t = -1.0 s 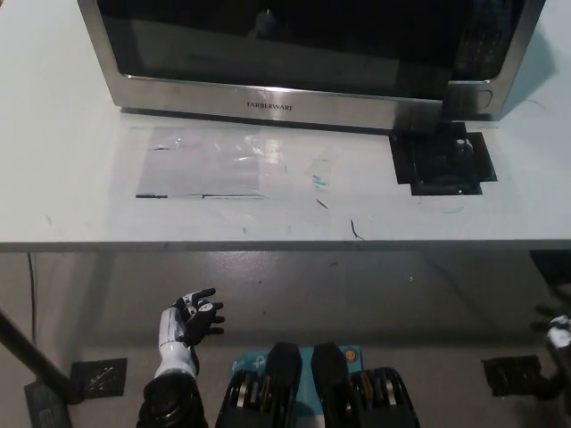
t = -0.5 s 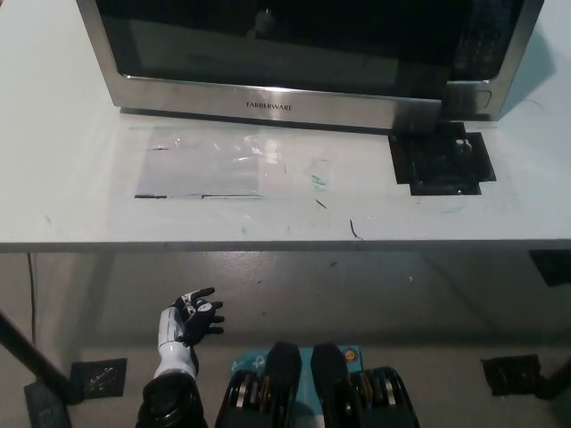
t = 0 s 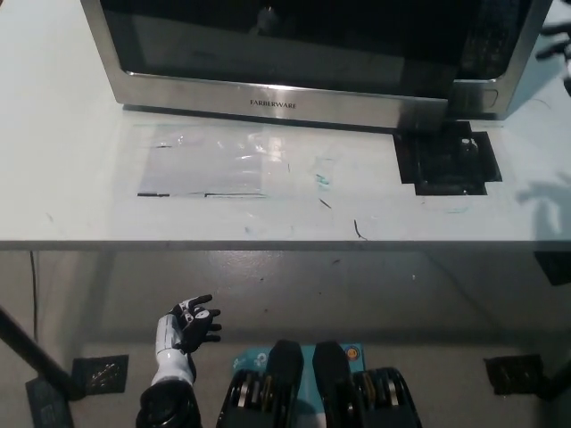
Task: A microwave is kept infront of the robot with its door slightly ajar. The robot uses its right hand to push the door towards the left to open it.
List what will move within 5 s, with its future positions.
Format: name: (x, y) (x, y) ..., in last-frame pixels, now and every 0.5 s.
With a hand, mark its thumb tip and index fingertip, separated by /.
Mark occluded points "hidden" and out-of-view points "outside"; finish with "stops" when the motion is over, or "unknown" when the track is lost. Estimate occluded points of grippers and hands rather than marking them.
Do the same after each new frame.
stainless steel and glass microwave door: (277, 53) (277, 53) (277, 53) (277, 53) (277, 53) (276, 57) (271, 77) (266, 98) (257, 106) (254, 108) (259, 107)
left robot hand: (219, 312)/(211, 298) (220, 310)/(211, 296) (221, 310)/(212, 295) (226, 313)/(218, 297) (229, 315)/(221, 299) (229, 316)/(222, 301) (229, 314)/(222, 298) (227, 313)/(221, 296) (229, 310)/(223, 296) (232, 296)/(225, 283) (232, 297)/(225, 283)
right robot hand: (567, 69)/(542, 31) (514, 41)/(526, 2) (515, 69)/(526, 12) (495, 84)/(507, 36) (456, 77)/(474, 31) (450, 95)/(465, 45) (443, 166)/(454, 101) (424, 239)/(441, 165) (401, 298)/(401, 213) (371, 337)/(369, 249) (431, 342)/(432, 244)

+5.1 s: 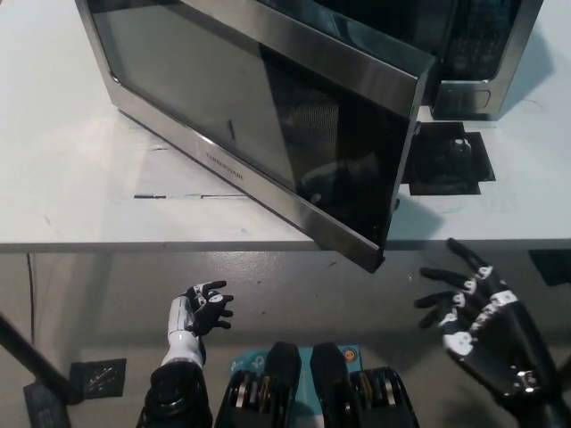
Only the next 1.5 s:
right robot hand: (448, 342)/(450, 242) (517, 383)/(523, 305) (516, 374)/(531, 317) (523, 378)/(542, 325)

